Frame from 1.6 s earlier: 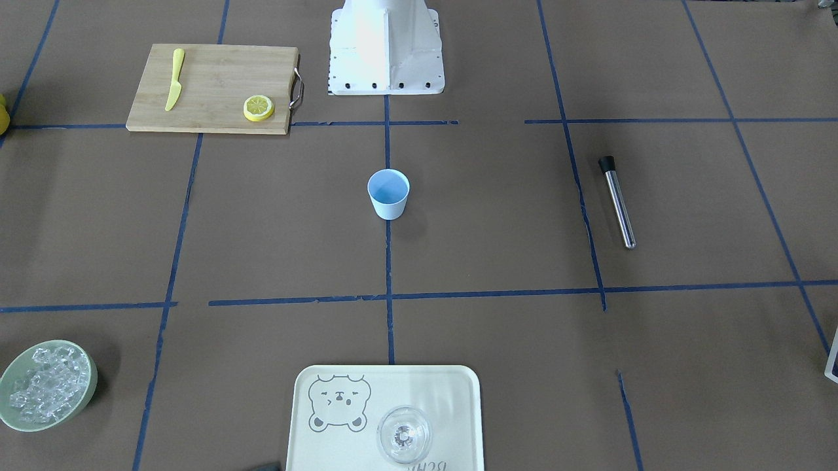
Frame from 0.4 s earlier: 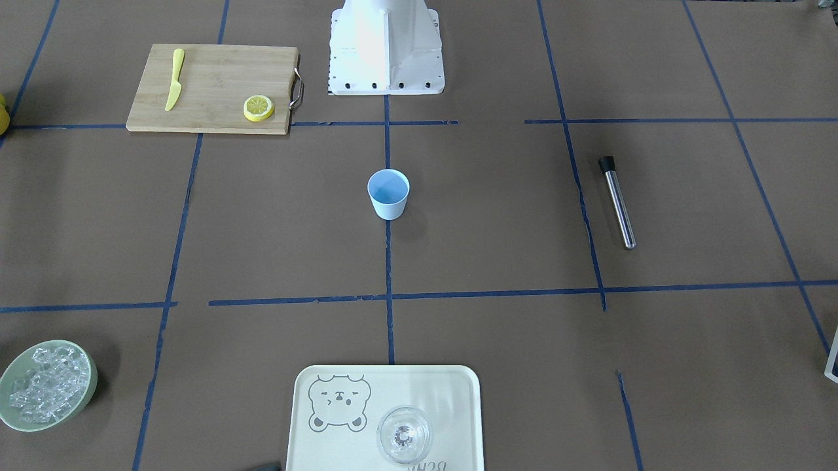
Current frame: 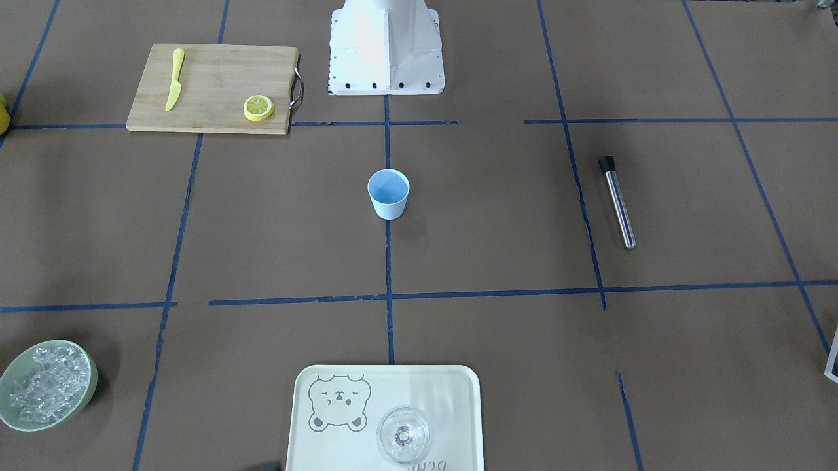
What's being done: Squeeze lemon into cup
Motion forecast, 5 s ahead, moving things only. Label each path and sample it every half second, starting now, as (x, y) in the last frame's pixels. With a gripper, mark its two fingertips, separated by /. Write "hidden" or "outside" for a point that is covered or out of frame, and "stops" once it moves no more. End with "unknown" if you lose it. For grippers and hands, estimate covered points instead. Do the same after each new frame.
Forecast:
robot's left gripper: outside outside outside/(835, 187) outside/(799, 199) (778, 221)/(729, 207) (754, 223)/(706, 208) stops
robot's right gripper: outside (90, 173)/(36, 175) (197, 135)/(150, 134) (255, 113)/(212, 113) (268, 108)/(226, 108) (276, 110)/(235, 109) (280, 110)/(240, 109) (279, 110)/(240, 109) (273, 112)/(247, 111) (270, 110)/(249, 110) (263, 106)/(245, 106)

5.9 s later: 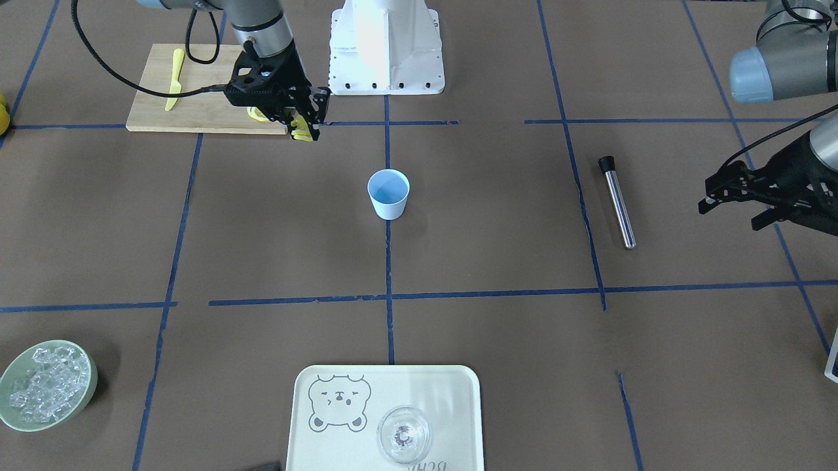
yellow lemon slice: (301, 128) (341, 152) (382, 176) (382, 181) (384, 187) stops
robot's left gripper: (751, 225)/(702, 210) (751, 225)/(702, 210) (751, 225)/(702, 209) (751, 225)/(702, 209) (751, 225)/(702, 209) (751, 225)/(702, 210) (744, 225)/(695, 211) (689, 222)/(643, 216) (663, 215)/(620, 217) (647, 212)/(605, 214) (641, 213)/(599, 214)
robot's right gripper: (316, 139)/(298, 138) (373, 165)/(355, 164) (392, 187)/(374, 186) (394, 190)/(371, 188) (404, 191)/(365, 187) (410, 186)/(363, 182) (399, 191)/(351, 187) (331, 213)/(279, 212) (223, 243)/(164, 246) (131, 256)/(66, 263) (116, 258)/(50, 265)

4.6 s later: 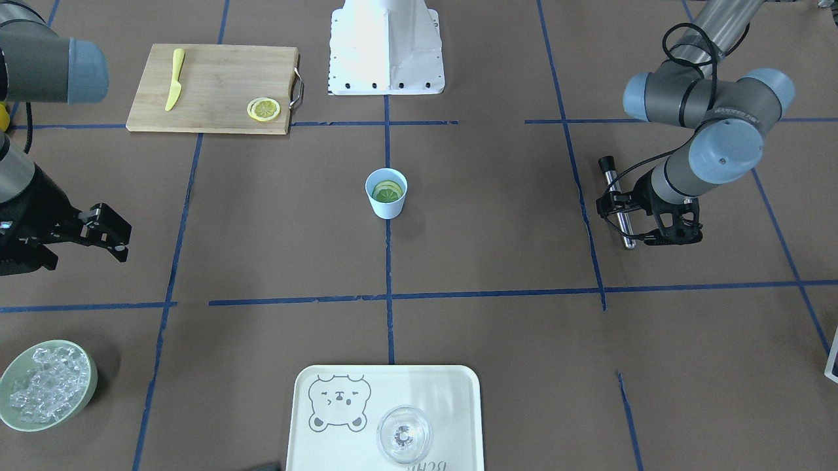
steel muddler with black tip: (618, 201) (618, 201) (618, 201) (618, 201) (616, 208) (614, 216) (590, 219) (560, 222) (527, 210) (491, 182) (456, 154)
robot's left gripper: (644, 212)/(602, 213) (641, 213)/(600, 214) (636, 217)/(605, 217) (624, 217)/(610, 217) (620, 213)/(607, 212) (624, 227)/(609, 226) (615, 243)/(598, 242) (574, 247)/(556, 244) (542, 238)/(523, 231) (535, 215)/(513, 206) (477, 165)/(456, 157)
robot's right gripper: (124, 257)/(58, 264) (115, 258)/(50, 265) (116, 257)/(50, 265) (116, 257)/(49, 265) (112, 258)/(46, 265) (74, 254)/(7, 261) outside outside outside outside outside

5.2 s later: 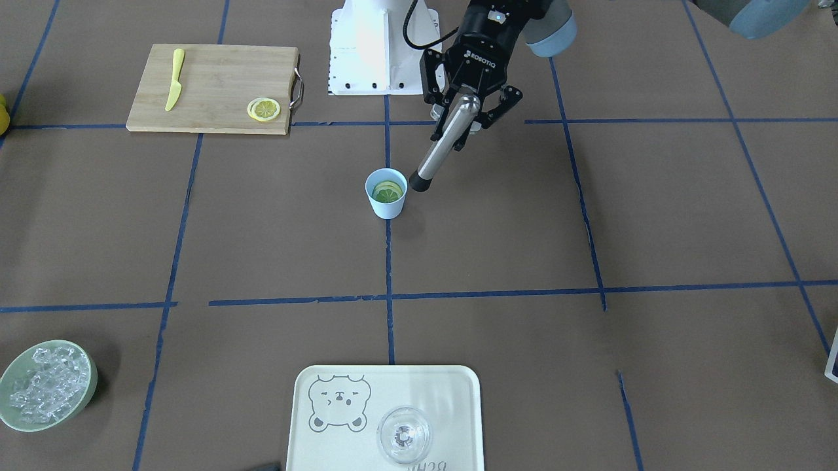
steel muddler with black tip: (443, 144) (420, 147) (397, 151) (389, 155) (388, 159) (388, 164) (389, 170) (386, 162) (380, 148) (386, 138) (413, 137)
robot's left gripper: (458, 146)/(438, 138) (424, 135)/(405, 128) (400, 147)/(382, 142) (399, 161)/(382, 157) (396, 163)/(379, 158) (392, 164)/(376, 160) (393, 173)/(378, 168) (394, 174)/(378, 170) (386, 160)/(370, 155) (379, 123)/(362, 117) (408, 128)/(390, 121)

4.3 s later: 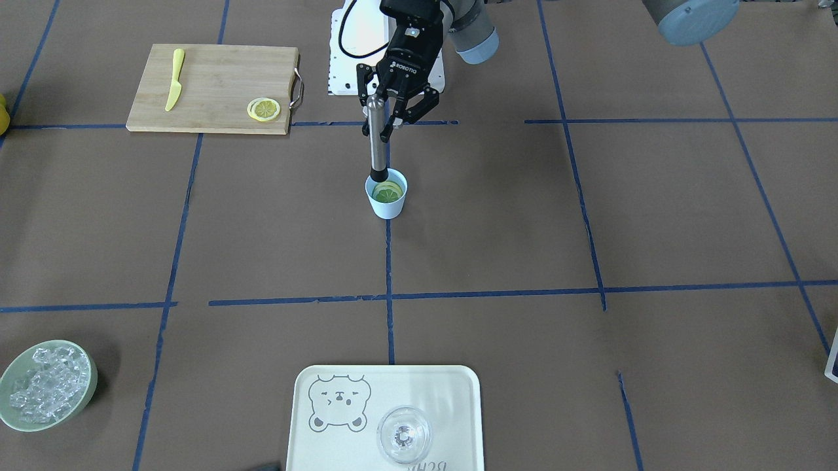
steel muddler with black tip: (377, 139) (404, 137) (432, 132) (467, 118) (508, 124) (553, 147) (598, 170) (657, 188) (671, 194) (671, 198) (670, 202)
robot's left gripper: (381, 138)/(365, 132) (390, 115)/(372, 109) (435, 135)/(418, 127) (473, 118)/(458, 108) (501, 114)/(487, 103) (552, 149)/(537, 141) (602, 179)/(587, 175) (666, 206)/(651, 205) (684, 207)/(669, 208) (681, 213)/(667, 215) (681, 217)/(667, 219)

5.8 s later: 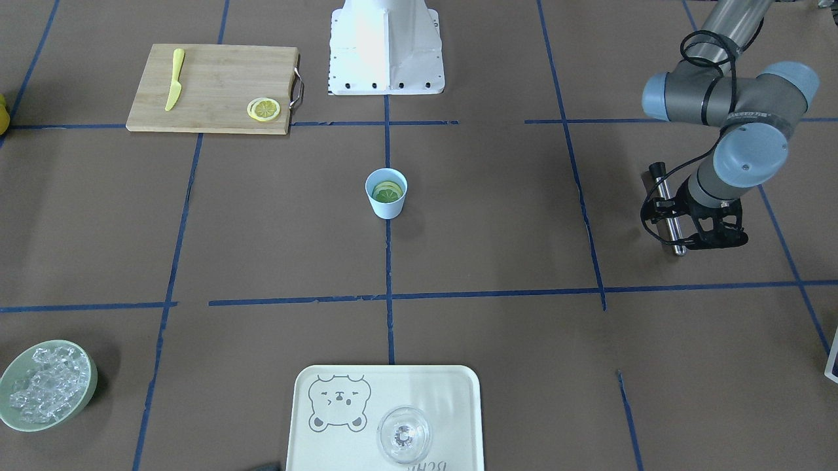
robot's left gripper: (698, 216)/(653, 219) (727, 222)/(676, 223) outside/(798, 213) outside outside stops

